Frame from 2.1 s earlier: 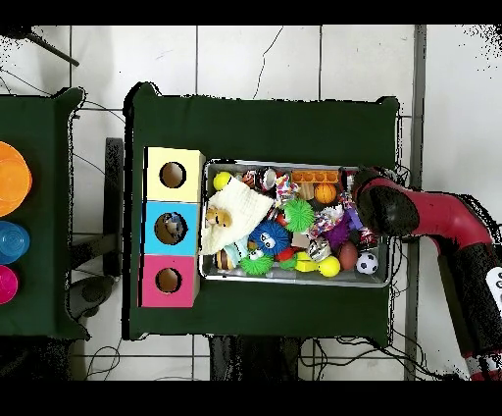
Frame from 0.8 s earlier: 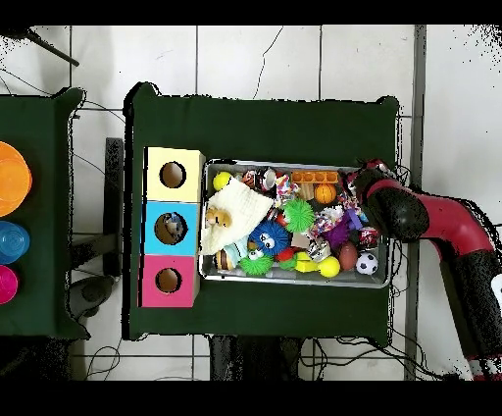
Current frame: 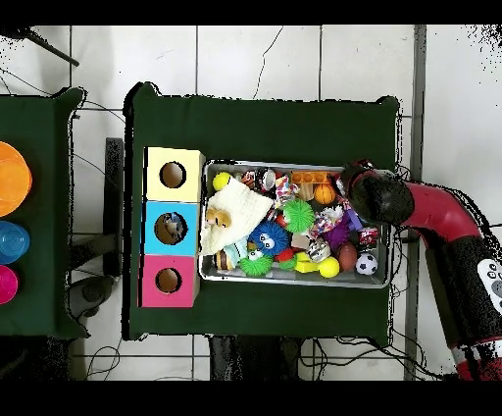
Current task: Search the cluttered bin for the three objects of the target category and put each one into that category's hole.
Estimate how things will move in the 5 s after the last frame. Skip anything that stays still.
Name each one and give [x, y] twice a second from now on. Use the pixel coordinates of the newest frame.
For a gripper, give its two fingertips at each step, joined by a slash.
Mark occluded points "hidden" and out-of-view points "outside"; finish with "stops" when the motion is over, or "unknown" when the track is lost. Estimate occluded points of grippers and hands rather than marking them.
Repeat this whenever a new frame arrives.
orange toy brick: [313, 177] [313, 177] [324, 192] stops
gripper: [335, 173]/[347, 165] [336, 173]/[349, 165] [350, 182]/[363, 175] [371, 193]/[385, 187] [372, 199]/[385, 194] [357, 204]/[371, 198] [343, 207]/[356, 202] [344, 207]/[357, 202] [354, 206]/[368, 202] [373, 197]/[389, 193] [377, 185]/[393, 183]

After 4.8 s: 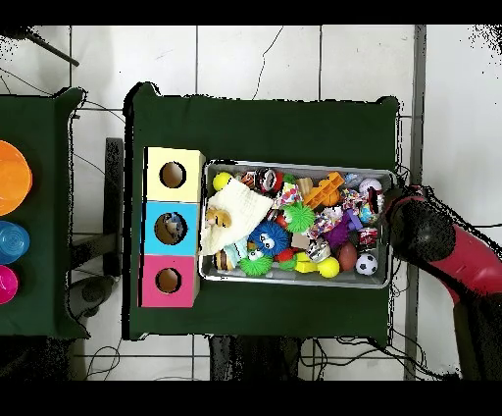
gripper: [379, 187]/[395, 185] [369, 191]/[385, 189] [359, 196]/[375, 195] [355, 202]/[370, 202] [365, 205]/[380, 206] [369, 202]/[384, 203] [367, 198]/[381, 199] [365, 197]/[380, 198] [351, 187]/[366, 186] [347, 183]/[363, 183] [353, 194]/[368, 194]

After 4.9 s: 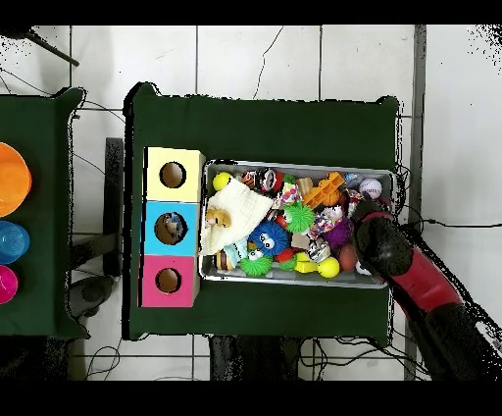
orange toy brick: [324, 191] [324, 191] [324, 191] [324, 191] [322, 190] [322, 189] [322, 188] [321, 187] [320, 184] [316, 183] [310, 182]
gripper: [352, 192]/[367, 193] [348, 200]/[362, 201] [346, 202]/[360, 203] [347, 200]/[361, 200] [346, 191]/[360, 191] [346, 184]/[359, 184] [344, 183]/[357, 182] [343, 181]/[356, 180] [345, 179]/[349, 179] [338, 180]/[338, 180] [333, 177]/[333, 177]

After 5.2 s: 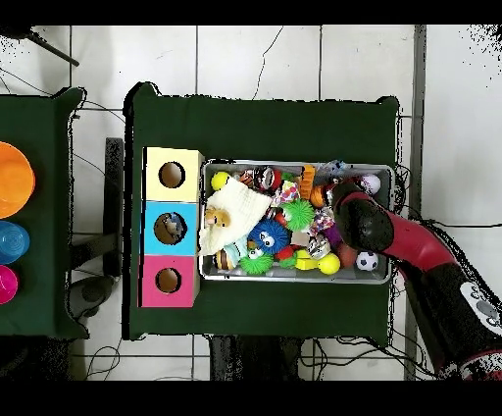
crumpled confetti-print paper: [322, 221] [323, 220] [323, 220] [319, 225] [310, 234] [298, 242] stops
gripper: [335, 177]/[335, 177] [339, 178]/[339, 178] [336, 185]/[336, 185] [330, 198]/[330, 198] [318, 214]/[321, 214] [305, 226]/[319, 230] [312, 226]/[326, 230] [330, 213]/[345, 218] [342, 195]/[357, 200] [351, 186]/[365, 194] [361, 176]/[372, 187]

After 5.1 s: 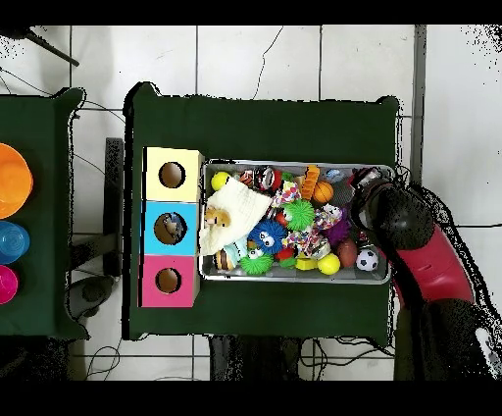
orange plastic bowl: [4, 181] [3, 181] [3, 179] [4, 178] [5, 179] [7, 179] [9, 180] [7, 180] [3, 173] [0, 165] hidden
gripper: [366, 174]/[377, 186] [377, 168]/[387, 180] [364, 174]/[374, 186] [349, 177]/[359, 188] [341, 174]/[351, 185] [340, 168]/[350, 179] [345, 168]/[355, 178] [339, 169]/[348, 179] [334, 167]/[344, 177] [332, 164]/[342, 174] [328, 164]/[338, 173]

